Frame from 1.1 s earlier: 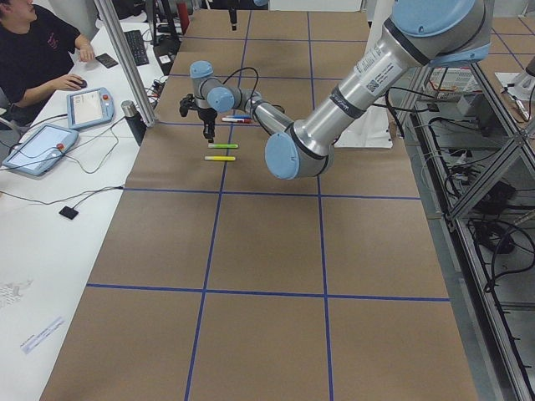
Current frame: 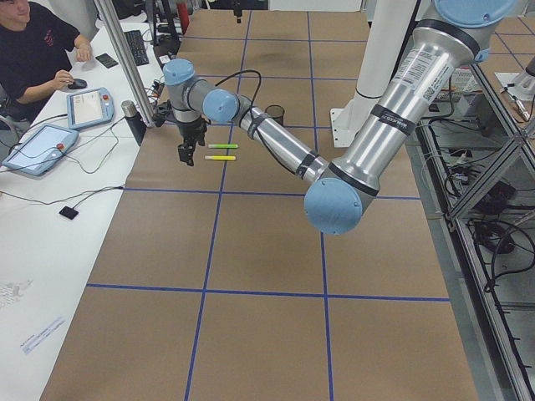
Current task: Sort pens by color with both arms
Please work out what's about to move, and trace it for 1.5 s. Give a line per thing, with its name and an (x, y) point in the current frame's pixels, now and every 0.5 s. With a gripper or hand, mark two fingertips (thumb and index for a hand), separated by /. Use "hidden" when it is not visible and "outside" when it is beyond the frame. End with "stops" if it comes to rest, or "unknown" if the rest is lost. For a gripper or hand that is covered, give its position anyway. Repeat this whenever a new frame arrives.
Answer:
human hand on the right: (78, 59)/(83, 61) (53, 33)/(52, 29) (36, 13)/(29, 5) (36, 11)/(30, 3)
robot's left gripper: (190, 166)/(201, 148) (177, 194)/(193, 174) (179, 225)/(197, 202) (179, 266)/(195, 238)
robot's right gripper: (239, 23)/(236, 15) (243, 11)/(240, 4) stops

